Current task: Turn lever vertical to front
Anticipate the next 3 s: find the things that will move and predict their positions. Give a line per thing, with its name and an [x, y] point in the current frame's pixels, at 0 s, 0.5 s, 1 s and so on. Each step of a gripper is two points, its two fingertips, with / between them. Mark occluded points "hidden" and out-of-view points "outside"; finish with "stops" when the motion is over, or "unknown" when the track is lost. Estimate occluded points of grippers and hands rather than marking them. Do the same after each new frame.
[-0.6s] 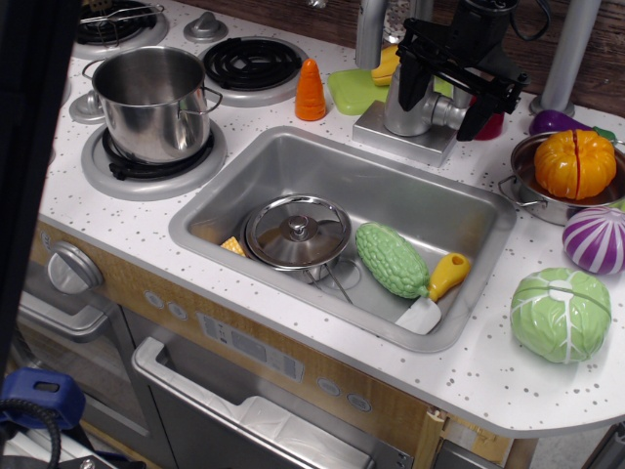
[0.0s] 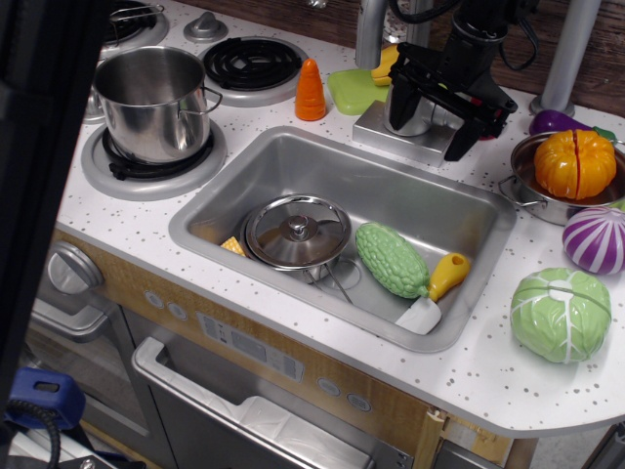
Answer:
gray faucet lever: [461, 93] [461, 93] [461, 93] [461, 93] [460, 95] [456, 103] [450, 116]
black robot gripper: [395, 128]/[449, 160] [406, 110]/[460, 142] [421, 85]/[474, 118] [439, 75]/[479, 96] [447, 75]/[479, 88] [439, 95]/[472, 106] [432, 118]/[463, 127]

